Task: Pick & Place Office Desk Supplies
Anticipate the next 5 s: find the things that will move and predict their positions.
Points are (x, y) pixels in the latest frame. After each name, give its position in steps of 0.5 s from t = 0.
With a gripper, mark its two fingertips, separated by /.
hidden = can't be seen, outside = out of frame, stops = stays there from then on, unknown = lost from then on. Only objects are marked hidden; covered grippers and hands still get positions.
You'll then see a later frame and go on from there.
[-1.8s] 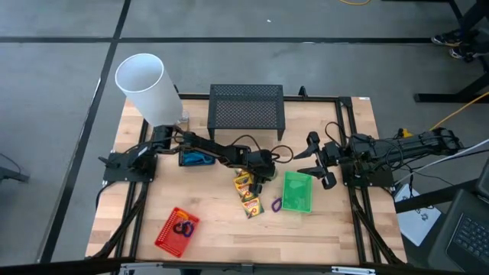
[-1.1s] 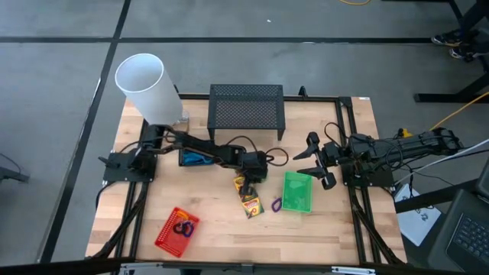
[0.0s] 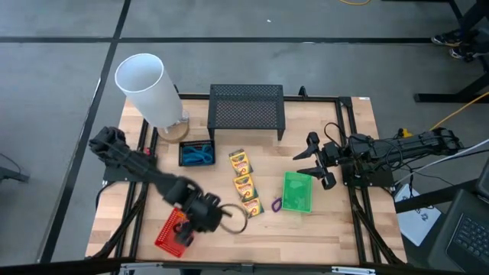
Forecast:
robot's left gripper: (202, 234)/(202, 234) (188, 243)/(188, 243) (180, 231)/(180, 231) (182, 229)/(182, 231) (183, 230)/(183, 238) (210, 210)/(208, 219) (241, 184)/(240, 194) (259, 187)/(260, 196) (273, 196)/(274, 206) (270, 195)/(272, 205) (272, 201)/(274, 211)

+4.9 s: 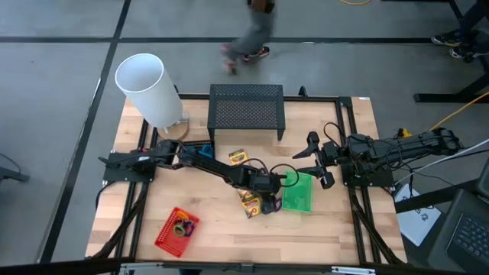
purple tape roll: (277, 205) (277, 205) (277, 205) (277, 205) (276, 205) (276, 204) (275, 202) (275, 202) (273, 202) (267, 204) (264, 201)
robot's left gripper: (272, 200)/(274, 210) (271, 203)/(273, 212) (272, 208)/(274, 217) (268, 209)/(270, 219) (263, 207)/(266, 216) (261, 202)/(264, 212) (267, 206)/(268, 215) (265, 210)/(265, 211) (265, 213)/(265, 213) (260, 216)/(260, 216) (262, 211)/(262, 211)

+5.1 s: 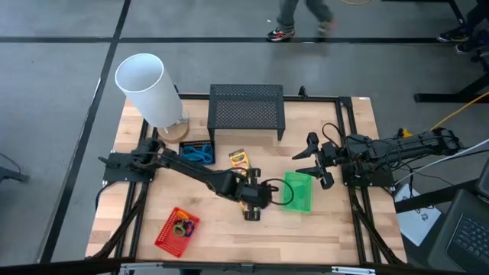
purple tape roll: (264, 201) (245, 198) (207, 209) (190, 223) (186, 226) stops
robot's left gripper: (261, 208)/(261, 208) (239, 203)/(239, 203) (199, 212)/(199, 213) (179, 225)/(179, 225) (175, 226)/(175, 226) (177, 225)/(175, 229) (183, 223)/(180, 230) (209, 207)/(207, 212) (220, 158)/(222, 163) (216, 134)/(218, 138) (221, 140)/(224, 144)
robot's right gripper: (296, 170)/(292, 159) (296, 170)/(292, 159) (295, 170)/(292, 159) (295, 170)/(292, 159) (295, 170)/(292, 159) (295, 171)/(292, 159) (298, 167)/(294, 156) (292, 143)/(294, 133) (288, 138)/(292, 128) (292, 127)/(299, 119) (283, 134)/(289, 126)

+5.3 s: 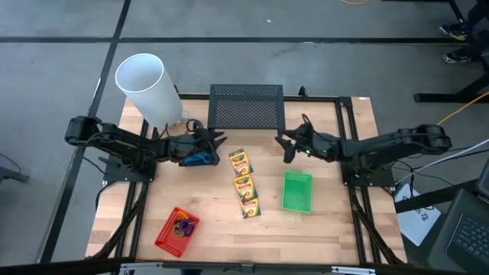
green plastic basket: (297, 192) (297, 192) (300, 192) (303, 192) (309, 193) (323, 197) (332, 200) (343, 204) stops
robot's left gripper: (226, 139)/(228, 144) (229, 145)/(231, 150) (230, 146)/(231, 151) stops
robot's right gripper: (275, 138)/(280, 131) (252, 161)/(254, 155) (262, 177)/(262, 177) (277, 190)/(277, 190) (291, 191)/(291, 191) (308, 193)/(308, 193) (313, 199)/(313, 199) (329, 211)/(329, 211) (296, 213)/(296, 213) (263, 186)/(263, 186) (252, 199)/(255, 193)

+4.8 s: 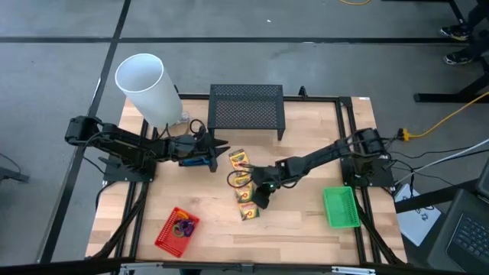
robot's right gripper: (255, 196)/(257, 192) (252, 199)/(256, 193) (258, 199)/(263, 192) (274, 186)/(281, 178) (271, 185)/(279, 178) (260, 190)/(266, 185) (262, 186)/(267, 183) (255, 189)/(261, 186) (248, 192)/(254, 189) stops

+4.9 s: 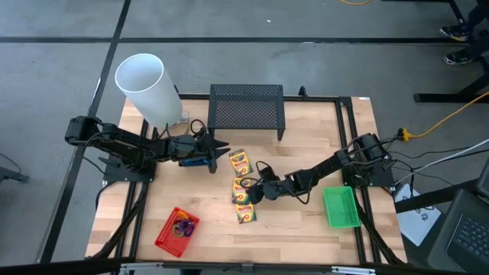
yellow crayon box: (241, 191) (233, 192) (232, 195) (236, 193) (252, 188) (283, 189) (309, 194) (317, 191) (329, 196) (336, 199) (338, 204)
robot's right gripper: (246, 191)/(253, 188) (235, 191)/(241, 187) (238, 188)/(239, 188) (242, 186)/(242, 186) (259, 185)/(259, 185) (290, 188)/(290, 188) (316, 192)/(316, 192) (325, 190)/(325, 190) (337, 194)/(337, 194) (343, 200)/(343, 200) (342, 203)/(342, 203)

